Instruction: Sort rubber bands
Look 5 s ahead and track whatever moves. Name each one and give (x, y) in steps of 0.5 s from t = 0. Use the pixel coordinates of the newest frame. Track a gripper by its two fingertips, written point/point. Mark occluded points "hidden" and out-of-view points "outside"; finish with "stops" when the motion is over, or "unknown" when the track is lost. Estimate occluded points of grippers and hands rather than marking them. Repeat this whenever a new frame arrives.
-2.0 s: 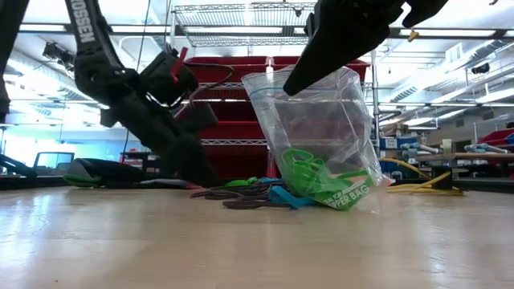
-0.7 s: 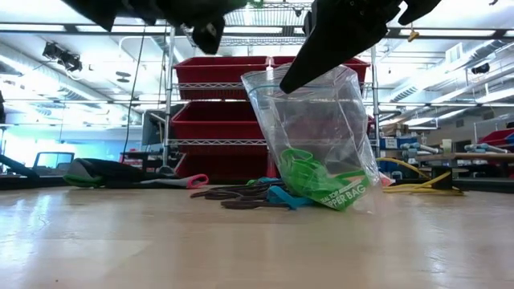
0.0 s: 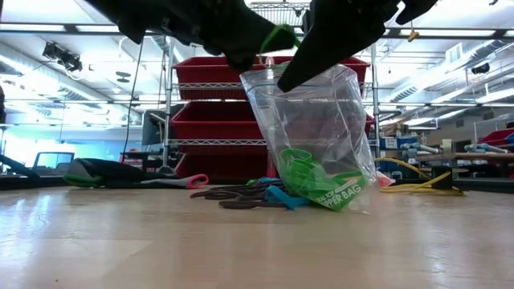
green rubber band: (279, 44) (285, 87) (299, 133) (310, 170) (311, 171) (309, 169) stops
green rubber band: (251, 182) (251, 182) (251, 182) (251, 182) (251, 182) (251, 182) (251, 182) (228, 166) (223, 48) (254, 39) (277, 78)
robot's left gripper: (293, 41)/(293, 40) (286, 79)/(286, 78) (269, 90)/(265, 83) (252, 87)/(248, 84) (221, 80)/(218, 78) (228, 158)/(226, 159) (227, 210)/(226, 211) (214, 160)/(214, 160) (218, 24)/(218, 24) (254, 23)/(254, 23) (277, 52)/(277, 52)

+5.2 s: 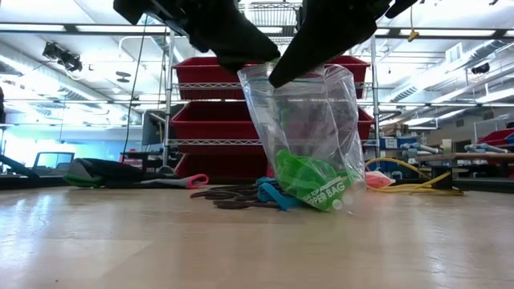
clear zipper bag: (304, 133) (304, 133) (304, 133) (303, 133) (303, 133) (303, 133) (303, 133) (302, 132) (301, 132) (306, 132) (328, 129)
green rubber band: (306, 169) (306, 170) (306, 170) (304, 170) (304, 171) (303, 171) (302, 171) (301, 171) (300, 171) (304, 172) (319, 175)
green rubber band: (283, 98) (285, 147) (285, 147) (282, 147) (282, 149) (282, 149) (281, 148) (280, 148) (280, 148) (285, 147) (304, 141)
green rubber band: hidden hidden hidden hidden hidden hidden (243, 91) (258, 56) (283, 101) (268, 131) (273, 115)
bunch of green rubber bands: (312, 180) (311, 181) (311, 181) (308, 182) (308, 183) (307, 183) (306, 183) (305, 183) (304, 183) (310, 184) (329, 188)
robot's left gripper: (278, 55)/(275, 50) (248, 70)/(244, 63) (211, 142)/(212, 143) (221, 180)/(226, 183) (218, 198)/(222, 202) (224, 163)/(224, 163) (238, 60)/(238, 60) (252, 32)/(252, 32) (281, 68)/(281, 68) (282, 61)/(279, 53) (256, 18)/(251, 8)
robot's right gripper: (273, 83)/(273, 83) (273, 84)/(273, 84) (273, 83)/(273, 83) (270, 82)/(270, 82) (269, 83)/(269, 83) (269, 83)/(269, 83) (268, 83)/(268, 83) (267, 81)/(267, 81) (267, 81)/(267, 81) (270, 80)/(270, 80) (298, 56)/(298, 56)

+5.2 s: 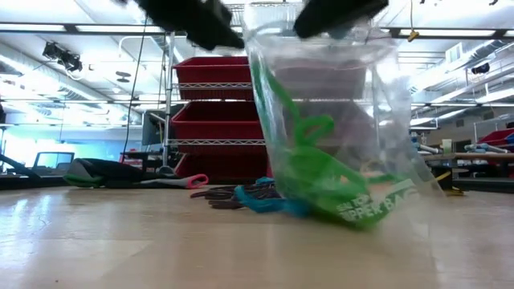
clear zipper bag: (337, 128) (347, 131) (357, 133) (366, 136) (376, 136) (376, 135) (376, 135) (375, 135) (379, 136) (384, 136) (384, 134)
green rubber band: (325, 177) (339, 179) (350, 182) (352, 184) (354, 185) (357, 185) (357, 185) (357, 185) (360, 185) (363, 185) (365, 185)
green rubber band: (312, 138) (327, 146) (341, 154) (353, 159) (368, 161) (379, 157) stops
green rubber band: (275, 108) (289, 115) (301, 121) (315, 124) (333, 123) (340, 126) (340, 126) (338, 126) (338, 127) (341, 129) (343, 130)
bunch of green rubber bands: (337, 190) (348, 192) (358, 193) (363, 192) (367, 191) (372, 189) (372, 189) (372, 189) (374, 189) (377, 189) (380, 189)
robot's left gripper: (244, 45)/(234, 37) (242, 72)/(228, 64) (251, 63)/(237, 53) (266, 95)/(254, 87) (268, 92)/(256, 83) (281, 89)/(275, 80) (297, 91)/(291, 78) (301, 91)/(293, 76) (308, 96)/(299, 75) (318, 99)/(317, 95) (313, 106)/(313, 106)
robot's right gripper: (304, 24)/(304, 24) (338, 44)/(338, 44) (348, 65)/(348, 65) (370, 88)/(361, 93) (405, 92)/(395, 94) (408, 78)/(400, 79) (406, 79)/(400, 80) (402, 78)/(397, 78) (393, 74)/(389, 75) stops

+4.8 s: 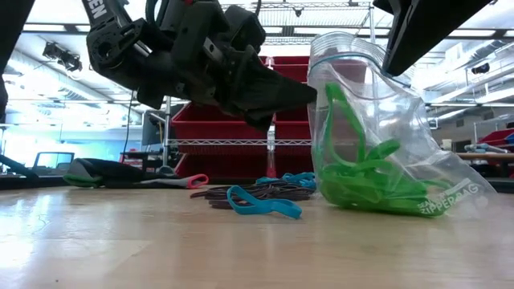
clear zipper bag: (384, 135) (383, 134) (341, 134) (340, 134) (342, 133) (336, 133) (335, 132) (333, 130) (342, 131) (344, 132) (342, 125)
green rubber band: (363, 185) (367, 185) (331, 183) (334, 185) (336, 184) (326, 182) (328, 182) (329, 182) (331, 184) (330, 182) (324, 173)
green rubber band: (379, 157) (382, 158) (331, 159) (333, 162) (334, 161) (328, 158) (327, 159) (326, 160) (327, 162) (326, 162) (323, 154)
green rubber band: (343, 128) (342, 132) (296, 138) (294, 138) (296, 136) (295, 132) (292, 135) (289, 138) (294, 139) (299, 136) (310, 133)
bunch of green rubber bands: (377, 189) (383, 189) (340, 189) (343, 190) (345, 189) (335, 188) (336, 189) (336, 190) (336, 191) (336, 190) (329, 180)
robot's left gripper: (316, 95)/(315, 95) (309, 116)/(309, 116) (279, 109)/(279, 109) (273, 105)/(273, 105) (274, 103)/(274, 103) (277, 98)/(277, 98) (276, 100)/(276, 100) (276, 99)/(276, 99) (276, 99)/(276, 99) (282, 97)/(282, 97) (285, 86)/(285, 86)
robot's right gripper: (392, 74)/(389, 74) (393, 37)/(389, 40) (447, 25)/(444, 27) (459, 46)/(454, 51) (388, 52)/(389, 61) (349, 90)/(352, 92) (359, 19)/(359, 19) (336, 4)/(333, 10) (350, 51)/(340, 64) (371, 54)/(362, 64) (386, 48)/(376, 62)

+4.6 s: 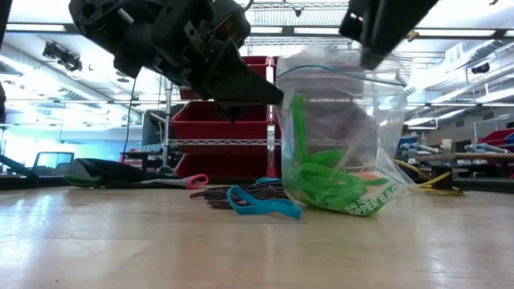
clear zipper bag: (344, 132) (341, 123) (339, 115) (352, 111) (413, 116) (434, 116) (433, 116) (431, 116) (432, 116) (435, 115) (422, 124)
green rubber band: (329, 181) (322, 171) (315, 160) (321, 159) (377, 182) (398, 186) (397, 186) (395, 186) (396, 186) (403, 186) (394, 192)
green rubber band: (325, 162) (322, 152) (319, 142) (329, 143) (390, 166) (414, 169) (413, 169) (412, 169) (412, 169) (418, 169) (406, 178)
green rubber band: (300, 135) (313, 133) (327, 130) (355, 132) (419, 137) (438, 135) (436, 135) (434, 134) (436, 134) (447, 132) (426, 139)
bunch of green rubber bands: (336, 189) (327, 178) (318, 166) (324, 165) (383, 188) (405, 192) (404, 192) (403, 192) (404, 192) (411, 193) (399, 197)
robot's left gripper: (282, 98)/(282, 98) (283, 91)/(283, 91) (282, 89)/(282, 88) (300, 41)/(300, 41) (296, 60)/(296, 60) (298, 52)/(288, 37) (320, 93)/(295, 54) (351, 86)/(326, 42) (368, 90)/(348, 57) (364, 72)/(362, 70) (340, 108)/(340, 108)
robot's right gripper: (385, 50)/(374, 64) (358, 38)/(351, 51) (329, 70)/(329, 71) (387, 85)/(387, 85) (434, 67)/(434, 67) (430, 63)/(430, 63) (409, 63)/(409, 63) (402, 58)/(402, 58) (395, 61)/(395, 61) (392, 61)/(392, 61) (425, 82)/(425, 82)

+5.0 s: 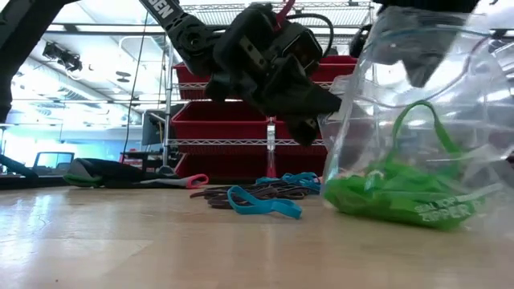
clear zipper bag: (422, 124) (410, 130) (377, 125) (306, 125) (262, 128) (269, 128) (272, 129) (275, 131) (271, 132) (264, 134) (274, 131)
green rubber band: (394, 192) (381, 191) (352, 182) (285, 170) (243, 169) (249, 169) (251, 169) (253, 169) (250, 170) (244, 173) (255, 172)
green rubber band: (406, 178) (394, 180) (363, 173) (292, 162) (248, 161) (253, 161) (256, 161) (258, 161) (256, 163) (250, 166) (262, 164)
green rubber band: (426, 139) (403, 142) (378, 141) (310, 144) (252, 150) (256, 157) (261, 156) (268, 153) (264, 157) (257, 156) (269, 153)
bunch of green rubber bands: (399, 197) (385, 196) (355, 186) (287, 173) (244, 173) (249, 173) (251, 172) (254, 172) (250, 174) (245, 176) (256, 175)
robot's left gripper: (340, 108)/(340, 108) (331, 121)/(331, 121) (320, 110)/(320, 110) (278, 62)/(278, 62) (240, 96)/(240, 96) (247, 87)/(247, 87) (249, 82)/(249, 82) (249, 77)/(249, 77) (242, 80)/(242, 79) (236, 89)/(236, 89) (249, 87)/(249, 87)
robot's right gripper: (425, 82)/(425, 82) (423, 84)/(423, 84) outside outside (349, 30)/(354, 36) outside/(266, 4) (238, 26)/(250, 38) (243, 73)/(255, 80) (259, 88)/(259, 88) (305, 104)/(306, 104) (386, 61)/(390, 68)

